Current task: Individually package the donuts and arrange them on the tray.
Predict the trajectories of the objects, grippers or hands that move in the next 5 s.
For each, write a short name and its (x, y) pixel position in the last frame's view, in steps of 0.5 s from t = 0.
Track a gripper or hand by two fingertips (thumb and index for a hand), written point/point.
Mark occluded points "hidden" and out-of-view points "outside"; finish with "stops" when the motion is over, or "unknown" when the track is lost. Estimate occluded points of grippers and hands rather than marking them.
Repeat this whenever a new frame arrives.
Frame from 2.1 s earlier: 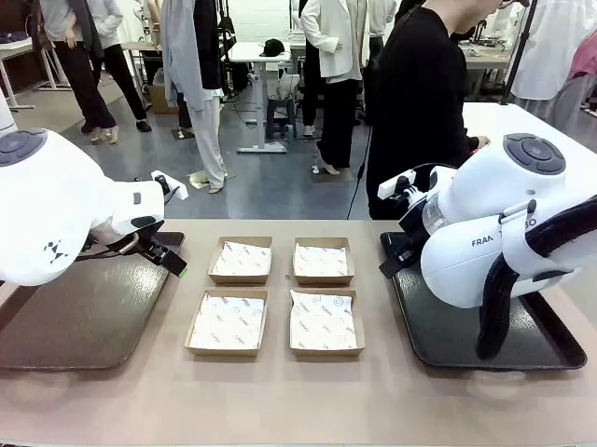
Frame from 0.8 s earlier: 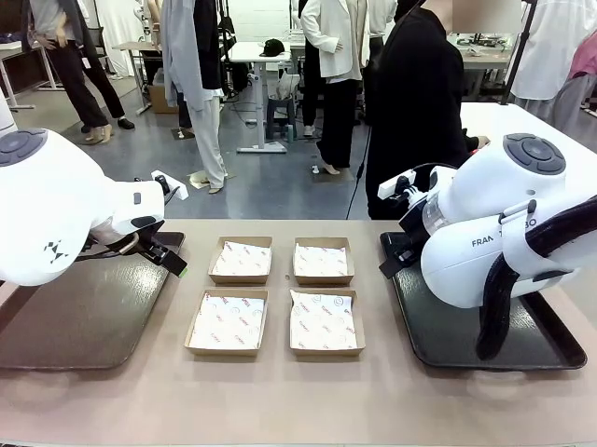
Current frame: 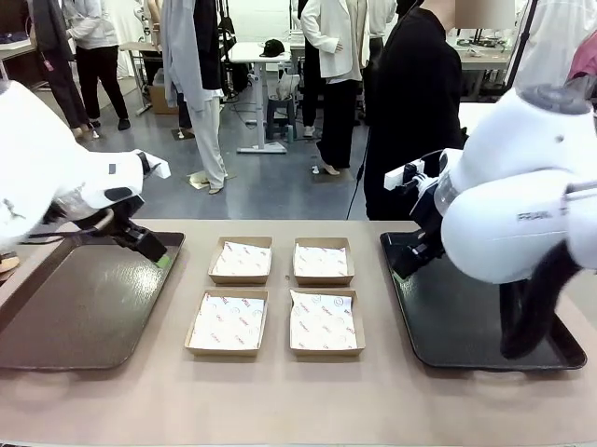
small black serving tray: hidden hidden (491, 149) (491, 149) (480, 148) (447, 148) (389, 150) (312, 149) (281, 157) (276, 168) (275, 173)
yellow frosted donut: hidden hidden hidden (507, 138) (498, 139) (468, 143) (410, 149) (329, 152) (297, 160) (295, 172) (298, 177)
purple sprinkled donut: hidden hidden hidden hidden (498, 151) (449, 150) (376, 150) (290, 148) (257, 155) (250, 167) (248, 175)
chocolate sprinkled donut: hidden hidden hidden (478, 147) (460, 146) (419, 141) (362, 139) (294, 136) (268, 141) (262, 151) (256, 156)
red glazed donut: hidden hidden (476, 134) (470, 136) (460, 135) (438, 133) (395, 136) (330, 138) (306, 144) (303, 153) (300, 157)
hand on the left: outside outside outside outside (485, 167)/(474, 173) (420, 159)/(412, 165) (343, 151)/(336, 157) (262, 144)/(255, 148) (230, 149)/(224, 152) (220, 161)/(213, 163) (211, 169)/(203, 174)
hand on the right: outside (482, 133)/(491, 133) (478, 125)/(488, 127) (475, 127)/(486, 130) (477, 128)/(487, 131) (466, 132)/(475, 136) (430, 142)/(437, 147) (362, 152)/(369, 158) (337, 160)/(343, 166) (338, 170)/(346, 177) (341, 172)/(351, 178)
robot's left gripper: (162, 263)/(130, 244) (126, 273)/(94, 251) (129, 273)/(98, 251) (127, 244)/(107, 254) (79, 229)/(78, 267) (31, 238)/(32, 280) outside outside outside stops
robot's right gripper: (433, 256)/(399, 278) (463, 269)/(424, 292) (462, 270)/(423, 293) (463, 260)/(432, 247) (549, 236)/(545, 189) outside outside outside outside stops

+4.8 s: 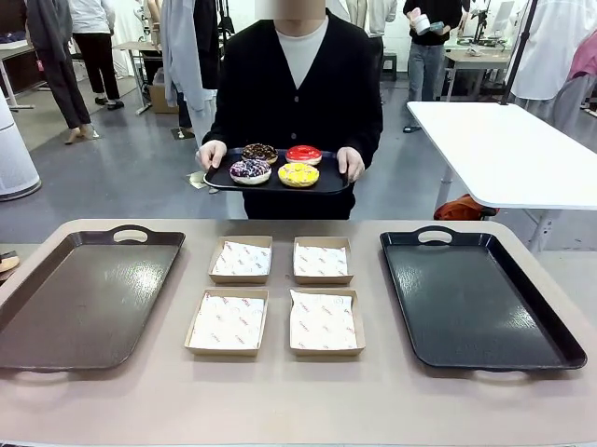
small black serving tray: (277, 171) (273, 176) (271, 181) (280, 173) (288, 170) (292, 168) stops
yellow frosted donut: (298, 175) (296, 180) (296, 183) (303, 177) (312, 174) (315, 171) stops
purple sprinkled donut: (250, 171) (246, 179) (244, 183) (253, 175) (262, 172) (265, 169) stops
chocolate sprinkled donut: (259, 155) (251, 159) (249, 163) (258, 157) (268, 153) (271, 151) stops
red glazed donut: (303, 156) (297, 159) (296, 162) (304, 157) (313, 154) (315, 152) stops
hand on the left: (215, 166)/(208, 170) (207, 173)/(198, 179) (204, 178)/(197, 183) (214, 170)/(206, 175) (225, 166)/(217, 171) (228, 163)/(221, 170) stops
hand on the right: (342, 171)/(352, 179) (340, 173)/(349, 178) (339, 177)/(348, 182) (347, 172)/(356, 177) (355, 169)/(363, 175) (357, 167)/(365, 173) stops
robot's right gripper: outside outside outside outside outside outside outside (502, 269)/(468, 230) (416, 281)/(369, 264) (400, 296)/(354, 281) (398, 296)/(353, 281)

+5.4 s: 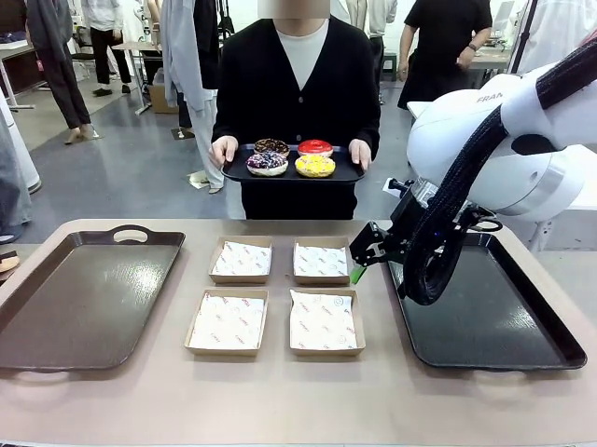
paper-lined cardboard box: (326, 322) (326, 322) (326, 322) (326, 322) (326, 322) (326, 322) (326, 321) (323, 316) (327, 250) (332, 197) (335, 193)
hand on the left: (229, 159)/(222, 166) (229, 159)/(222, 165) (230, 158)/(223, 165) (231, 158)/(224, 165) (232, 159)/(225, 165) (231, 160)/(224, 166) (231, 160)/(224, 166) (230, 160)/(223, 166) (228, 159)/(219, 166) (224, 142)/(214, 156) (274, 160)/(288, 163)
robot's right gripper: (398, 296)/(353, 281) (398, 301)/(351, 289) (387, 305)/(338, 298) (383, 316)/(336, 309) (365, 328)/(354, 326) (358, 327)/(357, 327) (357, 327)/(357, 327) (355, 313)/(355, 313) (365, 247)/(364, 247) (367, 192)/(367, 192) (370, 189)/(370, 189)

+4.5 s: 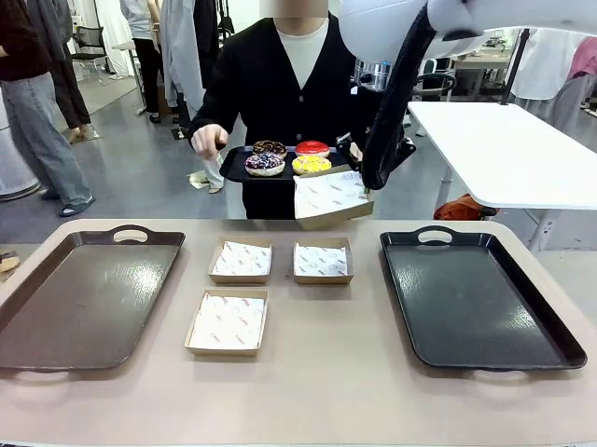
small black serving tray: (289, 166) (287, 166) (286, 167) (290, 171) (294, 173) (296, 174) (294, 174) (286, 174) (281, 175) (292, 174) (302, 172)
yellow frosted donut: (312, 166) (308, 166) (308, 164) (314, 161) (325, 175) (333, 191) (336, 190) (345, 186) (362, 190) (412, 222) (463, 253)
purple sprinkled donut: (264, 165) (261, 165) (260, 167) (265, 171) (269, 173) (271, 174) (271, 175) (261, 176) (256, 177) (266, 175) (276, 174)
chocolate sprinkled donut: (269, 151) (267, 151) (266, 153) (270, 156) (272, 159) (274, 159) (273, 159) (263, 160) (258, 161) (268, 159) (279, 157)
red glazed donut: (312, 151) hidden hidden hidden hidden (317, 159) (315, 158) (306, 159) (301, 159) (311, 158) (322, 157)
paper-lined cardboard box: (332, 197) (335, 193) (336, 190) (336, 190) (337, 191) (337, 192) (340, 190) (349, 187) (367, 190) (420, 220) (473, 250)
hand on the left: (224, 142)/(214, 156) (274, 160)/(288, 163) (294, 168)/(316, 167) (297, 169)/(315, 170) (305, 176)/(320, 176) (276, 173)/(281, 175) (222, 159)/(213, 168) (218, 164)/(210, 173) (217, 168)/(209, 176) (227, 166)/(220, 173) (238, 163)/(231, 170)
hand on the right: (355, 158)/(362, 165) (352, 158)/(359, 165) (350, 159)/(358, 166) outside outside outside outside outside (340, 164)/(349, 170) (352, 167)/(361, 172) (365, 170)/(372, 174)
robot's left gripper: outside outside outside outside outside outside outside outside outside (86, 207)/(52, 237) (169, 248)/(122, 262)
robot's right gripper: (367, 192)/(367, 192) (370, 189)/(370, 189) (368, 186)/(367, 186) (368, 187)/(368, 186) (368, 187)/(368, 187) (369, 187)/(368, 187) (368, 187)/(368, 187) (368, 187)/(368, 187) (403, 173)/(402, 173) (482, 205)/(481, 205) (508, 252)/(508, 252)

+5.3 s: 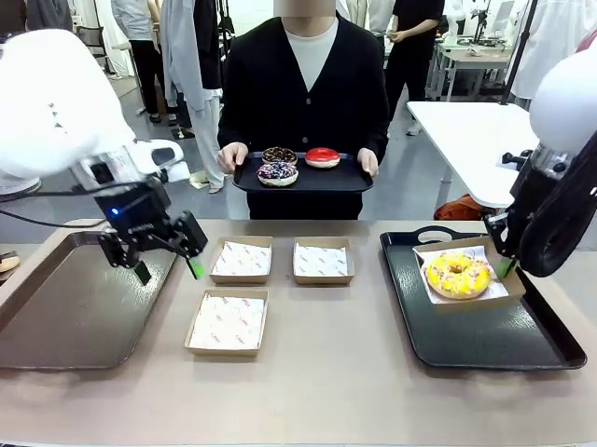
yellow frosted donut: (457, 276) (454, 286) (453, 288) (453, 287) (453, 287) (454, 288) (453, 296) (448, 308) (442, 316) (440, 321) (440, 324)
paper-lined cardboard box: (468, 273) (465, 284) (465, 286) (465, 285) (465, 285) (465, 286) (464, 294) (458, 305) (451, 314) (449, 320) (451, 323)
robot's left gripper: (196, 273)/(148, 280) (208, 311)/(160, 314) (215, 324)/(170, 323) (217, 322)/(174, 320) (217, 322)/(173, 320) (217, 322)/(173, 320) (218, 323)/(174, 320) (218, 323)/(174, 321) (221, 324)/(177, 322) (222, 324)/(178, 323) (208, 323)/(199, 323)
robot's right gripper: (502, 272)/(501, 272) (496, 288)/(495, 288) (497, 284)/(496, 284) (497, 285)/(496, 284) (497, 285)/(496, 284) (497, 285)/(496, 284) (496, 294)/(496, 293) (489, 304)/(488, 304) (480, 315)/(479, 314) (484, 319)/(470, 317) (492, 318)/(464, 314)

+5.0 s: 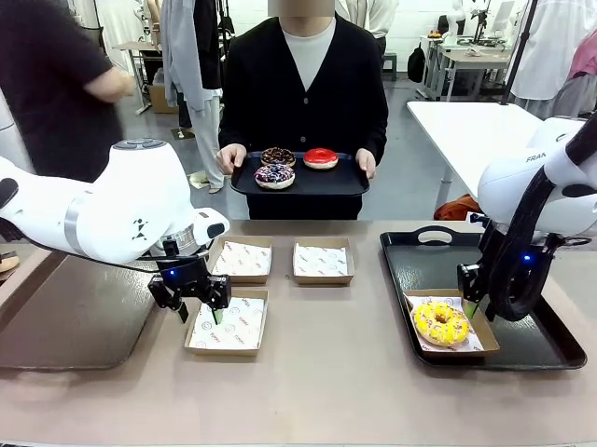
purple sprinkled donut: (274, 176) (274, 175) (274, 175) (273, 173) (273, 171) (273, 168) (272, 168) (271, 168) (273, 165) (273, 153) (255, 196)
paper-lined cardboard box: (228, 322) (230, 320) (232, 318) (235, 291) (242, 239) (249, 228) (249, 207) stops
hand on the left: (238, 165)/(230, 171) (237, 164)/(230, 171) (237, 163)/(230, 170) (237, 162)/(229, 169) (237, 160)/(229, 167) (237, 153)/(229, 161) (240, 141)/(236, 149) (255, 169)/(271, 172) (257, 171)/(272, 174) (256, 156)/(273, 158) (232, 201)/(246, 209)
robot's left gripper: (208, 323)/(199, 323) (209, 323)/(198, 323) (204, 322)/(203, 322) (203, 287)/(203, 287) (211, 234)/(210, 234) (218, 226)/(217, 226) (218, 203)/(217, 203) stops
robot's right gripper: (492, 318)/(464, 314) (502, 316)/(459, 310) (508, 308)/(461, 301) (542, 269)/(513, 239) outside outside outside stops

